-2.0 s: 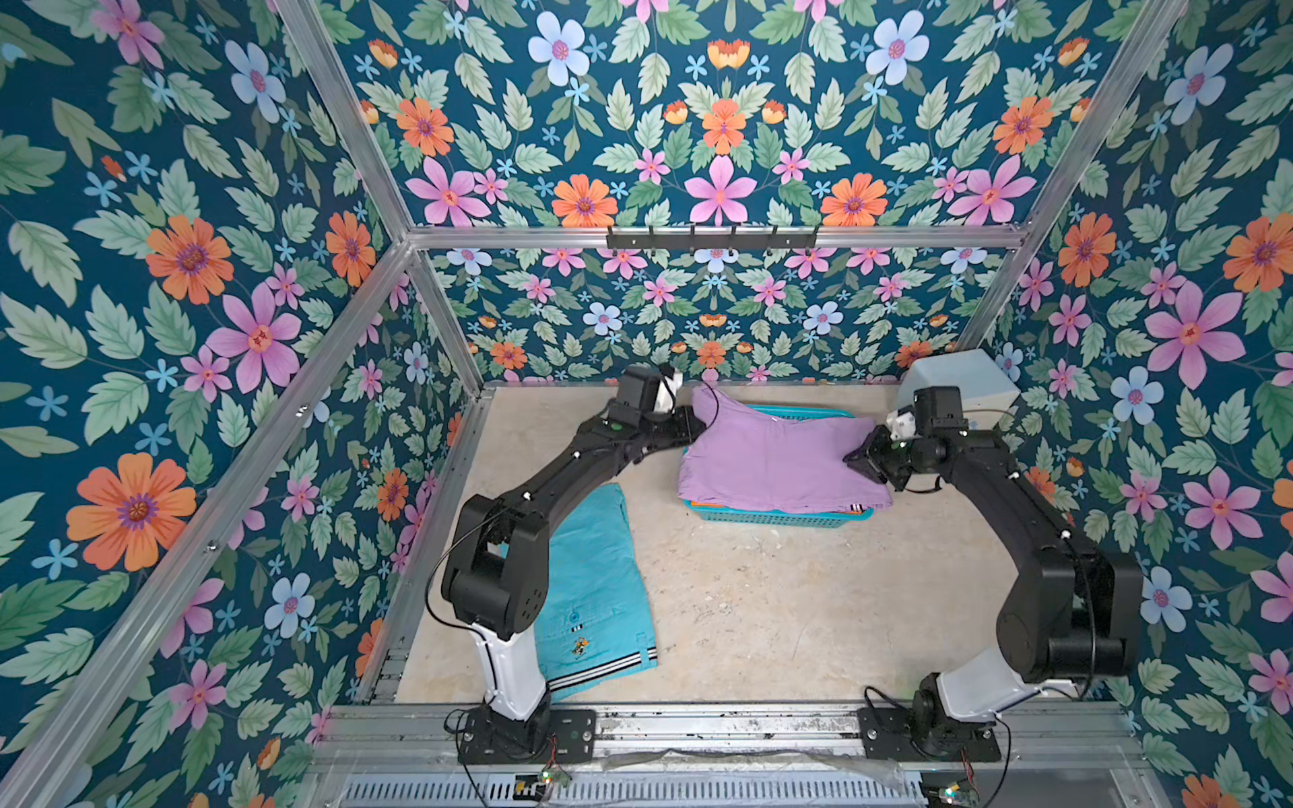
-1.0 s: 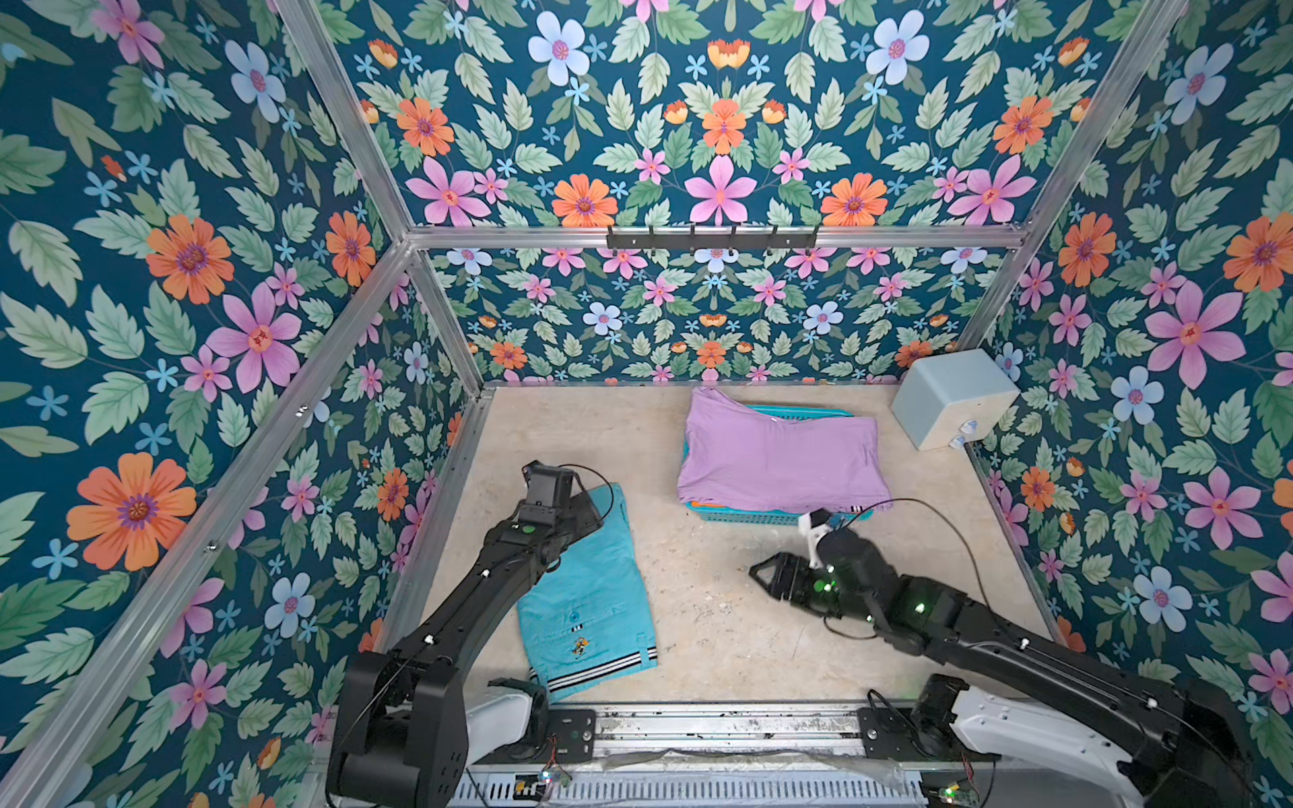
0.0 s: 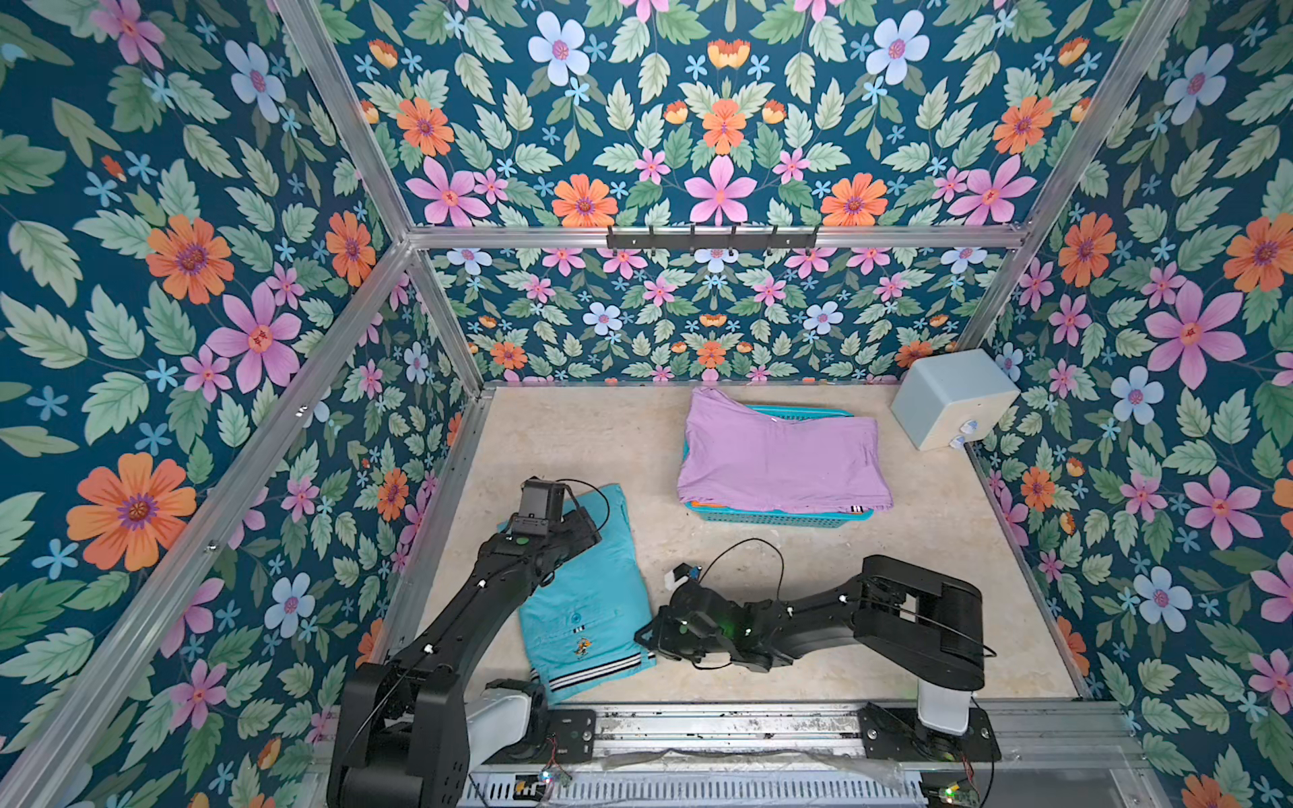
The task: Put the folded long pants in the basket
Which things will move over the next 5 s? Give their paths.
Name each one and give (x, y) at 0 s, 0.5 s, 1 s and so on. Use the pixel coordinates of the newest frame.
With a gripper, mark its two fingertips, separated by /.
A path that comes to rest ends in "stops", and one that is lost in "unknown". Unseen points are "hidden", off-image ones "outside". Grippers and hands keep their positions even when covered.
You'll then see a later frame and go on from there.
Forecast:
turquoise folded pants: (582, 590) (665, 570) (664, 570) (660, 569) (667, 569) (687, 577) (706, 584) (724, 585) (741, 586) (741, 586) (719, 600)
robot's left gripper: (564, 545)/(594, 527) (584, 528)/(612, 513) (610, 501)/(631, 490) (610, 489)/(632, 478) (608, 492)/(631, 480) (604, 549)/(629, 537) (604, 545)/(630, 534) (601, 553)/(627, 542) (636, 589)/(660, 580) (660, 571)/(663, 571) (642, 570)/(644, 569)
robot's right gripper: (641, 636)/(642, 637) (760, 581)/(788, 596) (741, 640)/(771, 659) (681, 633)/(703, 655) (743, 628)/(748, 633) (800, 613)/(834, 631) (772, 608)/(797, 627) (801, 605)/(804, 607) (825, 608)/(829, 609) (824, 609)/(827, 611) (804, 619)/(808, 620)

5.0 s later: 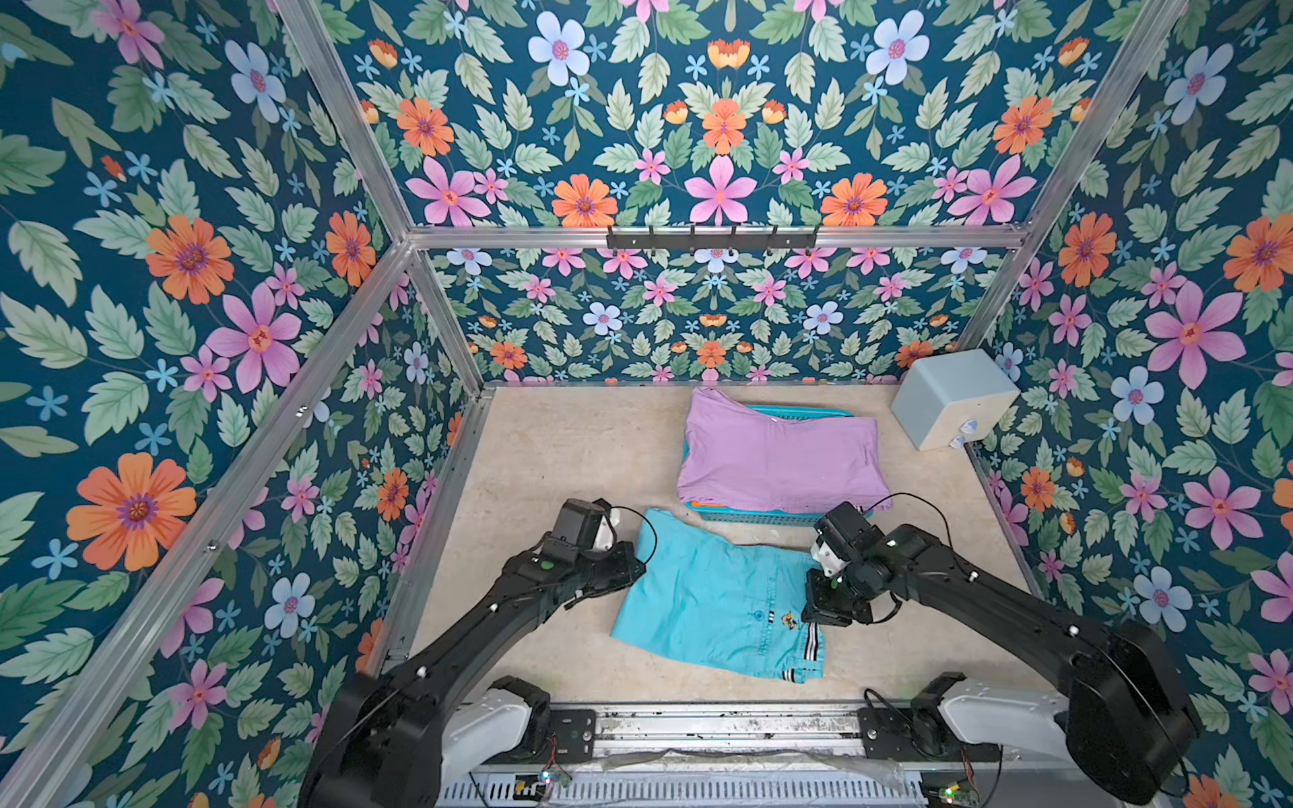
turquoise folded pants: (719, 600) (754, 515) (782, 448) stops
robot's left gripper: (642, 570)/(644, 569) (648, 467)/(650, 466) (695, 430)/(696, 429) (701, 438)/(702, 437) (699, 435)/(700, 434) (683, 422)/(703, 413) (724, 449)/(724, 449) (716, 456)/(722, 455) (734, 410)/(736, 410) (711, 405)/(717, 403) (693, 413)/(701, 411)
robot's right gripper: (804, 619)/(808, 620) (850, 496)/(854, 498) (873, 453)/(877, 455) (863, 465)/(867, 467) (859, 457)/(862, 459) (864, 434)/(893, 451) (853, 424)/(855, 426) (867, 428)/(869, 430) (850, 493)/(850, 494) (854, 507)/(855, 508) (853, 511)/(854, 512)

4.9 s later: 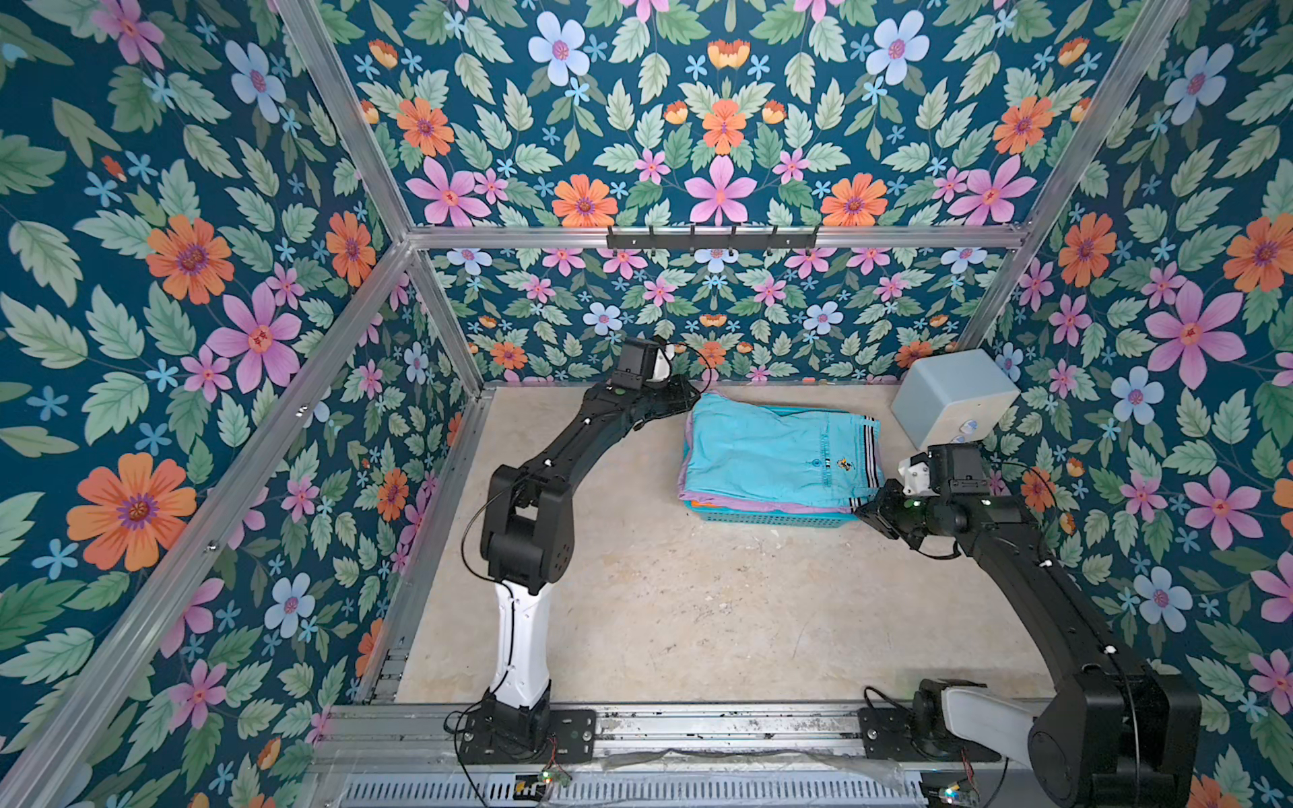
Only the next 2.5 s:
robot's left gripper: (693, 399)/(702, 396) (578, 493)/(620, 485) (515, 537)/(561, 531) (509, 495)/(555, 488) (512, 491)/(560, 486) unknown
robot's right gripper: (855, 512)/(856, 513) (883, 533)/(917, 555) (885, 537)/(935, 551) (894, 523)/(942, 543) (889, 488)/(936, 504) unknown

